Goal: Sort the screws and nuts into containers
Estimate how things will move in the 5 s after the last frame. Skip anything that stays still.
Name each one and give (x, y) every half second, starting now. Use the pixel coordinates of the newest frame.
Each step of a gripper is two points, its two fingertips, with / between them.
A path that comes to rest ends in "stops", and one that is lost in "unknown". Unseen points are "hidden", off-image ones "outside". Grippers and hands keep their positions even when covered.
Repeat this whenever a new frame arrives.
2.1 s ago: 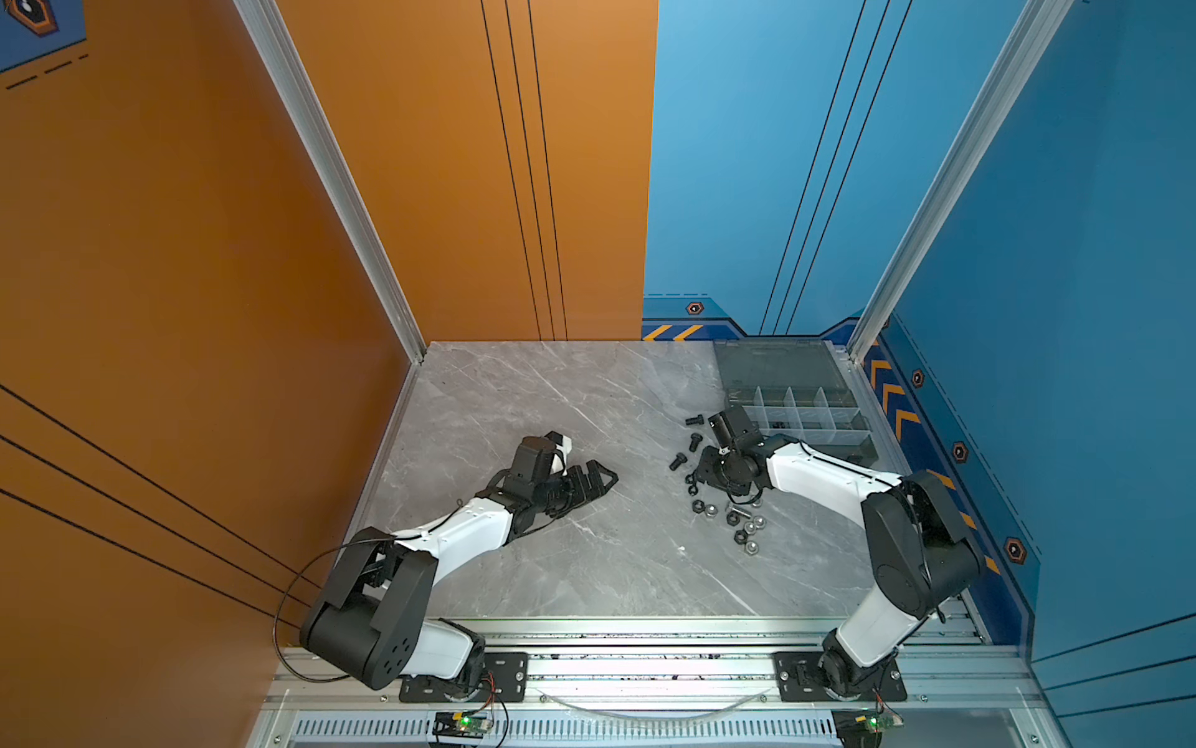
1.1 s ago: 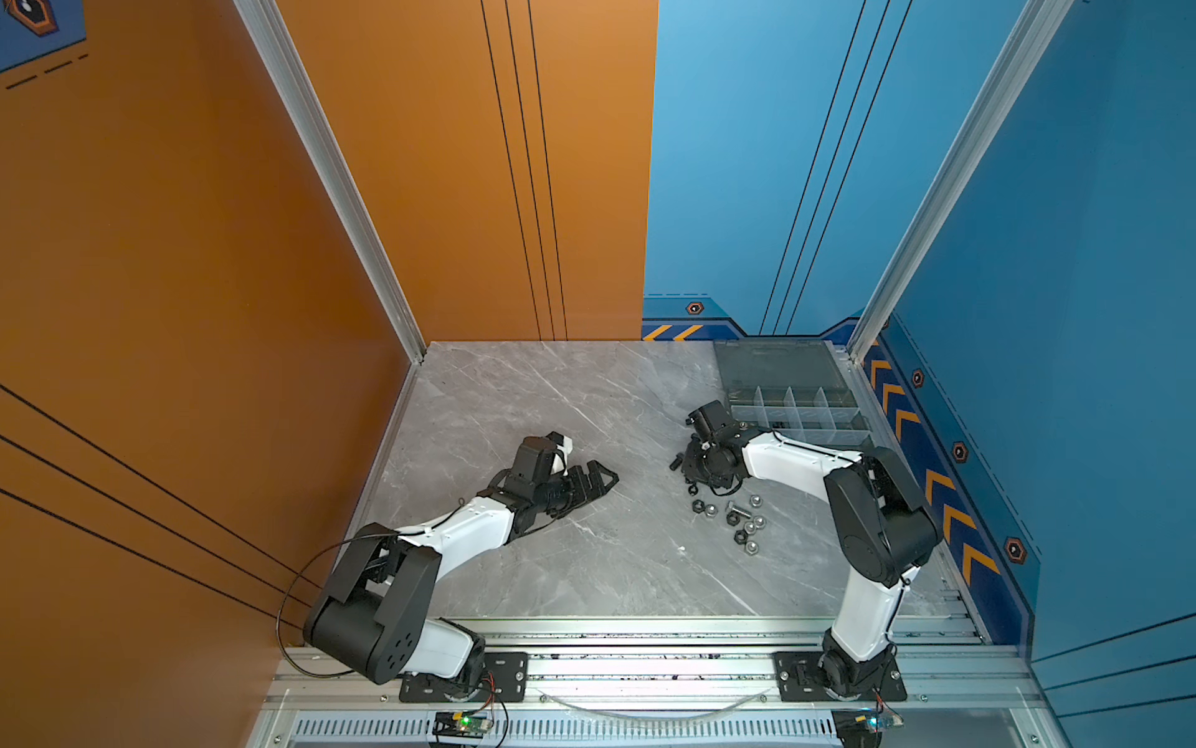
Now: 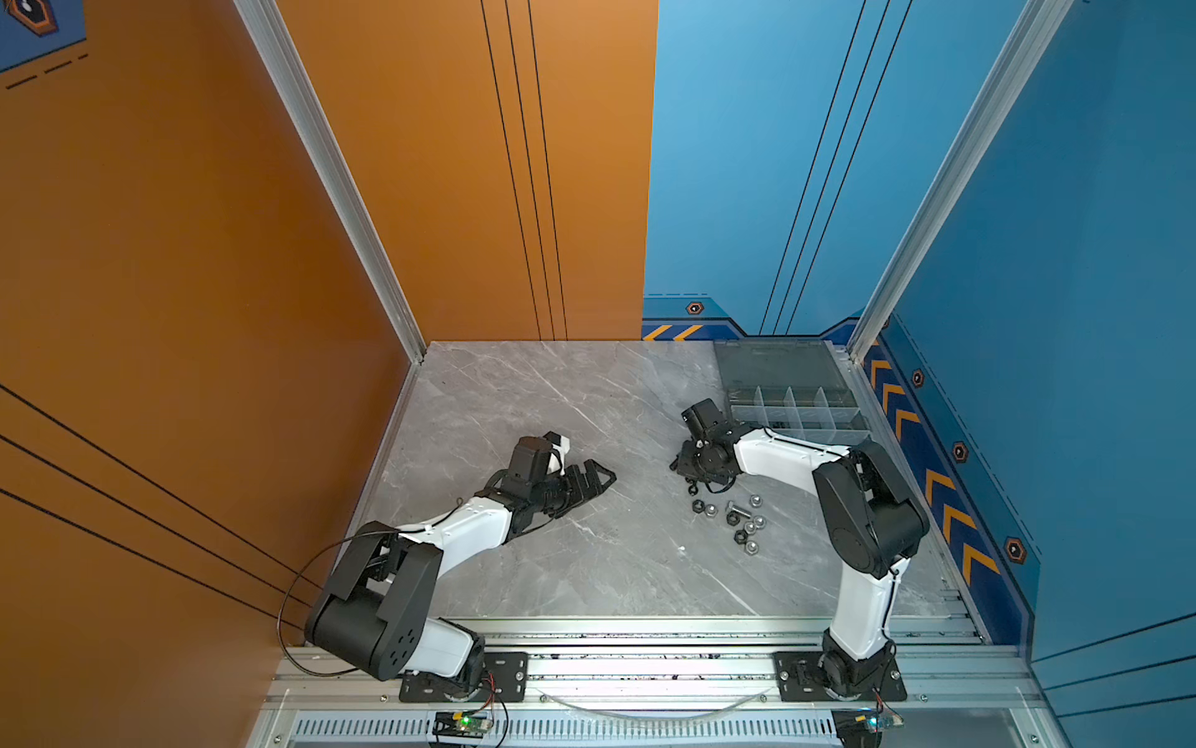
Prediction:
robot's right gripper: (690, 470)/(692, 471) (693, 453)/(695, 454) (779, 404)/(780, 405) (790, 409)/(791, 410) (787, 412)/(790, 413) (780, 402)/(793, 409) (736, 444)/(754, 452) (703, 475)/(724, 483) (688, 482)/(709, 489) (687, 478)/(701, 482) (690, 479)/(699, 482)

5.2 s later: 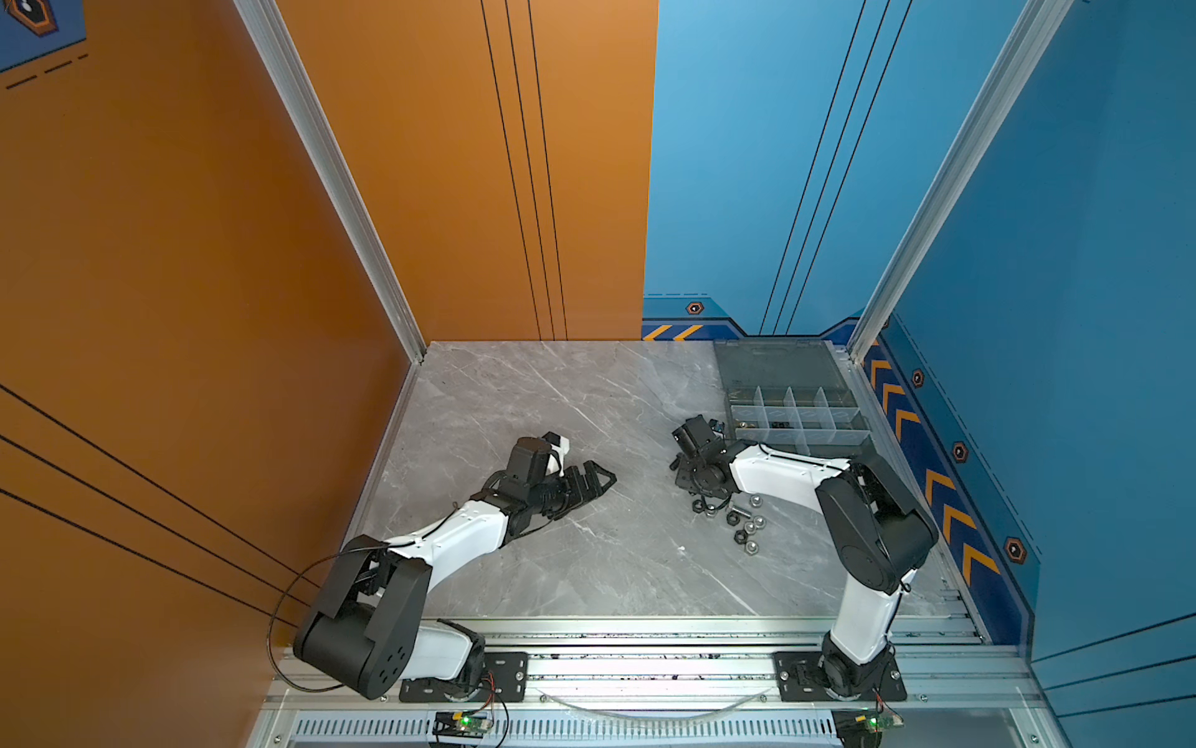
robot's right gripper: (691, 479)/(698, 481) (693, 479)/(695, 480) (727, 434)/(728, 434) (801, 401)/(803, 402) (791, 406)/(793, 407) (784, 405)/(794, 411) (776, 392)/(792, 401) (736, 433)/(757, 442) (716, 468)/(739, 475) (721, 474)/(745, 481) (727, 487)/(753, 494)

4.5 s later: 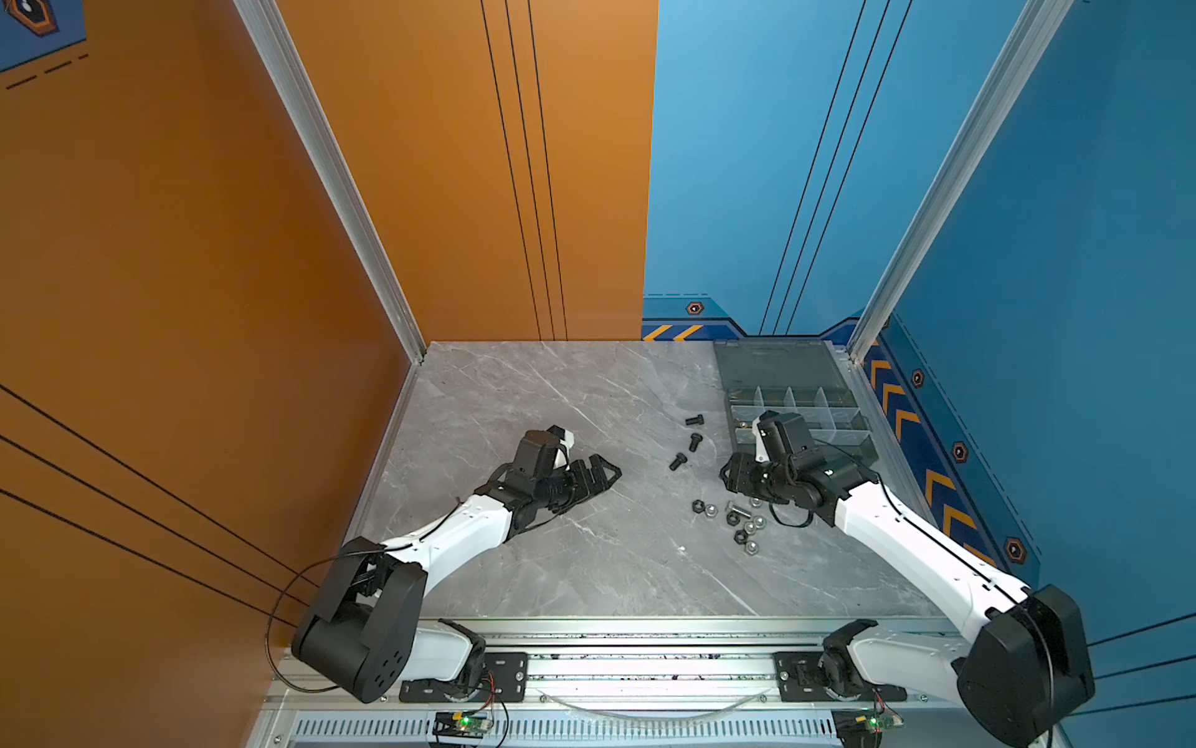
robot's right gripper: (722, 474)/(746, 481) (727, 488)/(753, 494) (730, 496)/(757, 503) (753, 498)/(778, 508) (751, 495)/(772, 503) (748, 496)/(766, 502) (748, 498)/(764, 504) (750, 498)/(756, 500) (793, 420)/(799, 423) (820, 407)/(826, 411) (816, 415)/(821, 418)

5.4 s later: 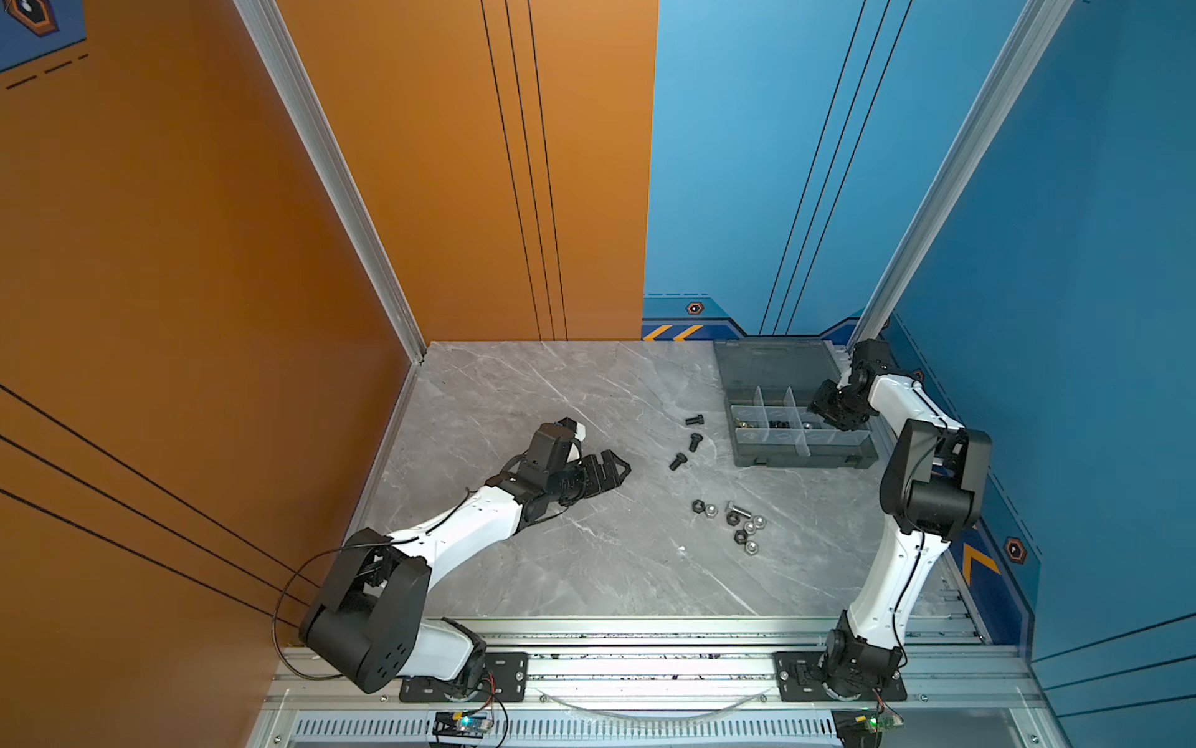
robot's right gripper: (809, 409)/(825, 419) (790, 418)/(812, 430) (757, 509)/(783, 521) (758, 520)/(784, 530) (752, 517)/(778, 527) (752, 519)/(775, 528) (757, 521)/(769, 526) (760, 509)/(769, 513) (821, 415)/(830, 420) (824, 400)/(832, 405) (817, 406)/(825, 411)

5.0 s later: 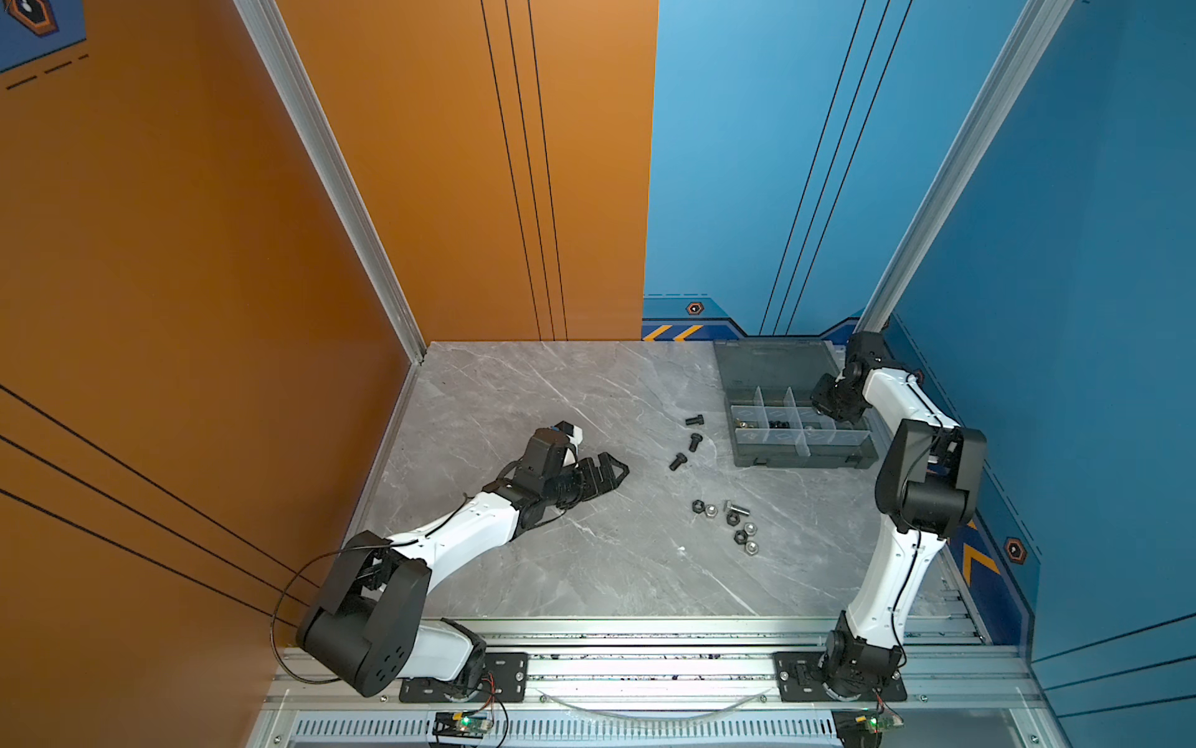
robot's right gripper: (817, 406)/(825, 411) (807, 413)/(823, 422) (813, 399)/(834, 411) (774, 479)/(799, 489) (749, 539)/(776, 548) (741, 538)/(767, 544) (736, 538)/(758, 542) (738, 541)/(760, 545) stops

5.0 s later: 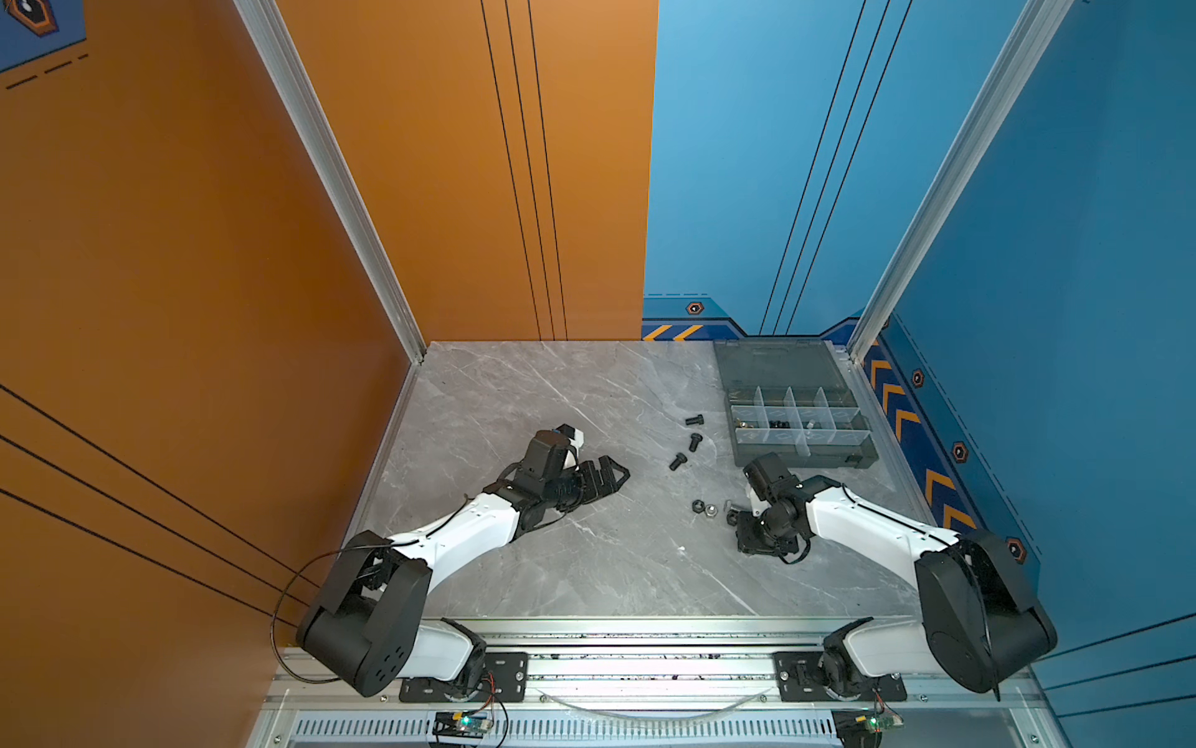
robot's right gripper: (739, 548)/(755, 550) (738, 549)/(752, 550) (738, 551)/(753, 553) (743, 554)/(754, 555) (782, 490)/(792, 495) (823, 425)/(831, 431) (818, 397)/(826, 402) (813, 406)/(823, 414) (810, 411)/(828, 423) (759, 485)/(783, 493) (749, 515)/(774, 522)

